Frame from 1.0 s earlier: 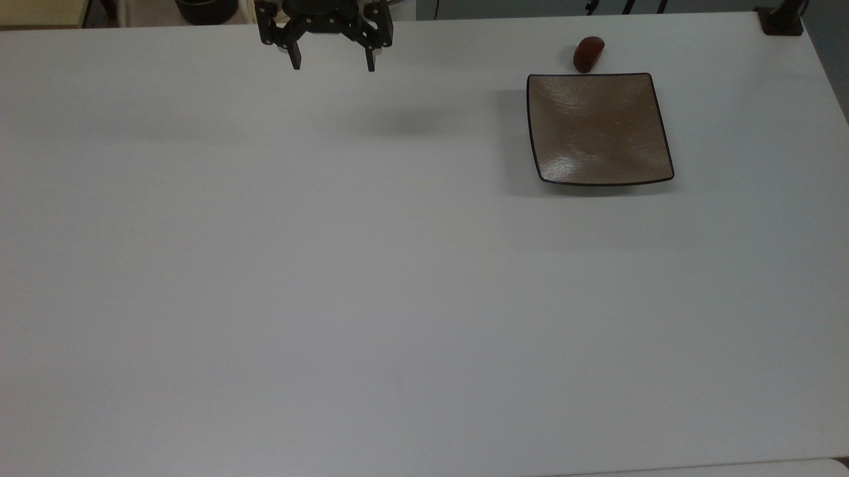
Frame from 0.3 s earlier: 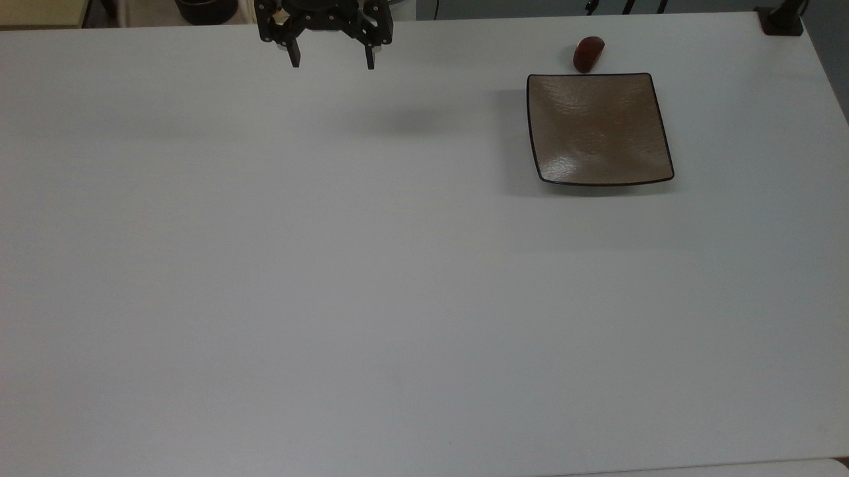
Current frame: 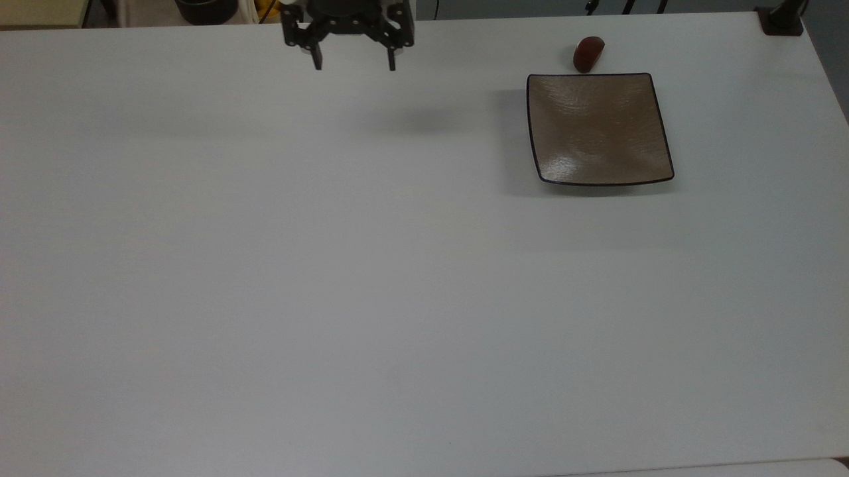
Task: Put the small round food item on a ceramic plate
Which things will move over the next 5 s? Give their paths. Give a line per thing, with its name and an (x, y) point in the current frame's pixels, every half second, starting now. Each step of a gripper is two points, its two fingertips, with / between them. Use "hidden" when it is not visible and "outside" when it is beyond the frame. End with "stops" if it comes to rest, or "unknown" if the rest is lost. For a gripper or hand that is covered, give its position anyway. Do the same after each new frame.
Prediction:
small reddish-brown sausage: (588, 54) (588, 54) (588, 54) (588, 54) (588, 54) (588, 54) (588, 54) (588, 54) (588, 55) (588, 47) (590, 27)
gripper: (325, 66)/(392, 66) (417, 43)/(482, 42) (519, 36)/(582, 33) (566, 18)/(624, 16) (582, 17)/(636, 17) (589, 27)/(641, 28) (581, 41)/(632, 43) (572, 54)/(621, 57) (579, 70)/(594, 71) (575, 64)/(588, 65) (579, 38)/(592, 38)

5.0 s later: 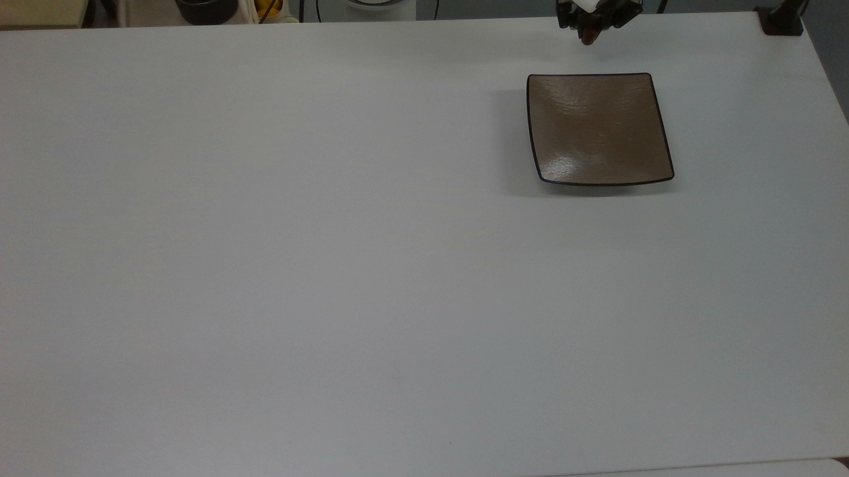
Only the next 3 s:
small reddish-brown sausage: (590, 27) (586, 75) (573, 130) (587, 137) stops
gripper: (579, 38)/(592, 38) (578, 87)/(593, 88) (554, 125)/(593, 128) (552, 119)/(609, 123) (504, 98)/(561, 101) (396, 95)/(458, 96) (365, 66)/(432, 62)

